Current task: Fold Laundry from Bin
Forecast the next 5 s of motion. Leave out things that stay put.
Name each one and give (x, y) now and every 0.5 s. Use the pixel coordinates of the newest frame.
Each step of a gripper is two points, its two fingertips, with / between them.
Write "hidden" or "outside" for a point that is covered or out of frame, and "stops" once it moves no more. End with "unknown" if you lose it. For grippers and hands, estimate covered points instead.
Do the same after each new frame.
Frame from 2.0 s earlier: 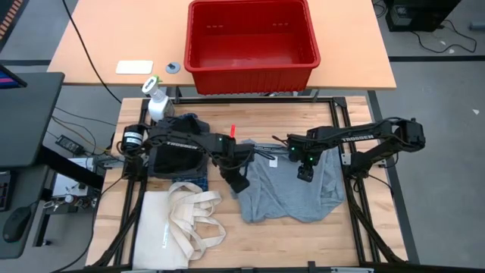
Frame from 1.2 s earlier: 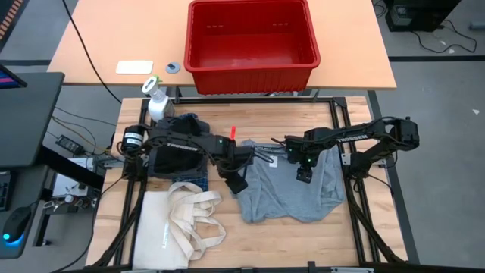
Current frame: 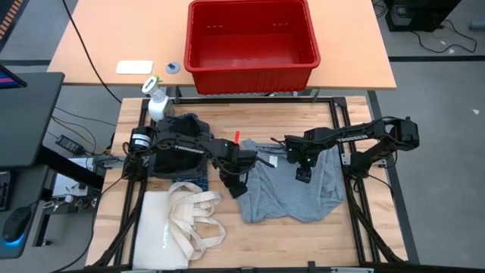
grey T-shirt: (289, 181) (288, 181) (287, 181) (287, 181) (287, 181) (287, 181) (287, 181) (286, 181) (283, 179) (277, 173) (272, 168)
robot's left gripper: (231, 187)/(231, 188) (227, 188)/(227, 189) (226, 193)/(226, 193) (226, 191)/(226, 191) (224, 188)/(225, 190) (225, 185)/(227, 191) (224, 190)/(225, 192) (221, 189)/(221, 189) (209, 168)/(209, 168) (199, 139)/(199, 139) (204, 126)/(208, 131)

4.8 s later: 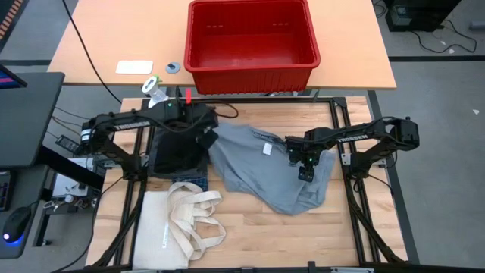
grey T-shirt: (272, 167) (272, 168) (272, 168) (272, 168) (272, 168) (272, 168) (272, 168) (272, 168) (273, 174) (273, 180) (274, 186)
robot's left gripper: (199, 125)/(199, 125) (220, 124)/(229, 133) (237, 154)/(240, 164) (252, 147)/(253, 154) (253, 143)/(255, 150) (260, 170)/(261, 176) (248, 176)/(250, 183) (253, 179)/(254, 187) (252, 165)/(252, 172) (247, 189)/(243, 195) (249, 164)/(248, 171)
robot's right gripper: (304, 175)/(307, 166) (307, 171)/(310, 163) (285, 161)/(291, 155) (268, 141)/(273, 133) (265, 136)/(269, 129) (265, 181)/(267, 173) (269, 179)/(272, 169) (273, 177)/(277, 166) (275, 187)/(280, 178) (281, 207)/(281, 197) (283, 173)/(288, 164)

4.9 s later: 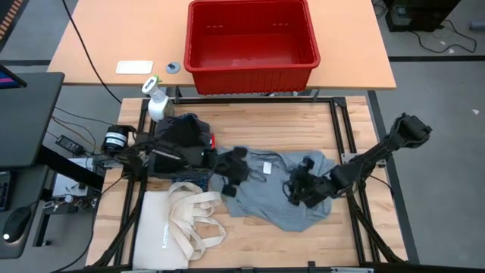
grey T-shirt: (274, 186) (274, 186) (275, 186) (276, 184) (279, 180) (279, 180) (279, 180) (275, 181) (269, 183) (263, 186) (260, 187)
robot's left gripper: (251, 173)/(249, 181) (245, 164)/(244, 170) (248, 184)/(246, 191) (239, 182)/(238, 188) (240, 141)/(240, 147) (254, 194)/(252, 201) (265, 206)/(264, 216) (261, 200)/(261, 207) (251, 191)/(251, 191) (221, 200)/(221, 200) (233, 201)/(231, 210)
robot's right gripper: (281, 183)/(284, 174) (286, 175)/(291, 164) (301, 164)/(308, 154) (302, 178)/(308, 169) (301, 204)/(304, 194) (295, 178)/(303, 170) (297, 177)/(305, 169) (295, 182)/(302, 174) (295, 186)/(302, 177) (293, 197)/(298, 186) (289, 202)/(293, 190)

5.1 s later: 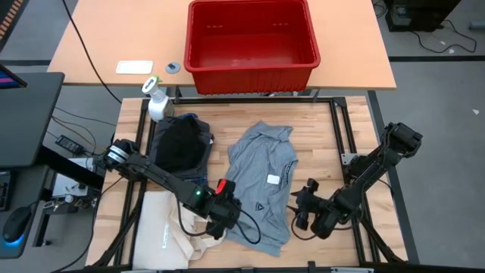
robot's left gripper: (233, 202)/(230, 214) (236, 205)/(233, 216) (228, 210)/(226, 220) (226, 195)/(227, 204) (225, 191)/(224, 200) (229, 197)/(229, 197) (227, 204)/(227, 204) (206, 226)/(206, 226) (203, 233)/(200, 242) (220, 208)/(218, 219) (217, 213)/(215, 224)
robot's right gripper: (287, 205)/(291, 194) (275, 216)/(277, 204) (277, 196)/(282, 186) (276, 198)/(281, 187) (275, 200)/(280, 190) (275, 200)/(280, 190) (275, 200)/(280, 189) (276, 200)/(281, 189) (277, 205)/(281, 193) (266, 240)/(265, 227) (264, 235)/(264, 229)

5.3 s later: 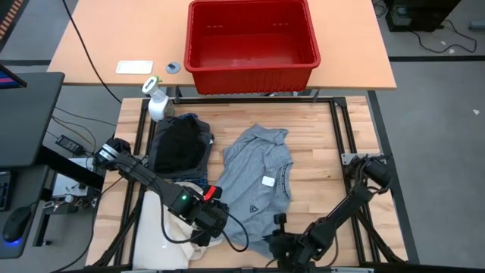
grey T-shirt: (253, 190) (255, 198) (255, 199) (255, 200) (257, 200) (258, 200) (257, 200) (257, 200) (257, 200) (257, 200) (258, 196)
robot's left gripper: (218, 212)/(216, 222) (218, 212)/(216, 222) (208, 207)/(206, 217) (203, 207)/(199, 215) (225, 230)/(219, 237) (232, 216)/(227, 223) (221, 232)/(214, 228) (217, 239)/(211, 232) (214, 235)/(208, 228) (212, 233)/(209, 232) (241, 212)/(241, 212)
robot's right gripper: (264, 238)/(263, 237) (274, 266)/(274, 265) (275, 267)/(273, 260) (274, 245)/(273, 237) (273, 244)/(273, 236) (274, 237)/(274, 229) (273, 233)/(273, 225) (273, 233)/(273, 225) (272, 231)/(273, 224) (272, 231)/(273, 224) (268, 223)/(269, 216)

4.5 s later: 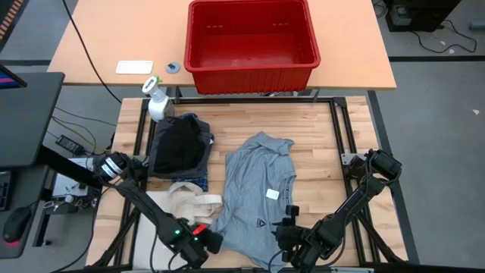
grey T-shirt: (257, 200) (258, 196) (260, 192) (260, 189) (260, 188) (259, 200) (260, 253) (266, 219) (267, 197) (270, 185) (268, 194)
robot's left gripper: (212, 233)/(209, 232) (241, 212)/(241, 212) (237, 170)/(237, 170) (230, 170)/(230, 170) (228, 171)/(228, 172) (218, 219)/(218, 220) (199, 241)/(199, 242) (237, 183)/(237, 183) (252, 141)/(252, 142) (248, 130)/(248, 130) (244, 142)/(244, 142)
robot's right gripper: (272, 231)/(273, 224) (268, 223)/(269, 216) (266, 230)/(268, 221) (253, 231)/(257, 212) (256, 221)/(258, 212) (269, 233)/(269, 232) (305, 246)/(305, 245) (307, 200)/(307, 198) (297, 167)/(297, 166) (302, 149)/(303, 148) (298, 164)/(298, 163)

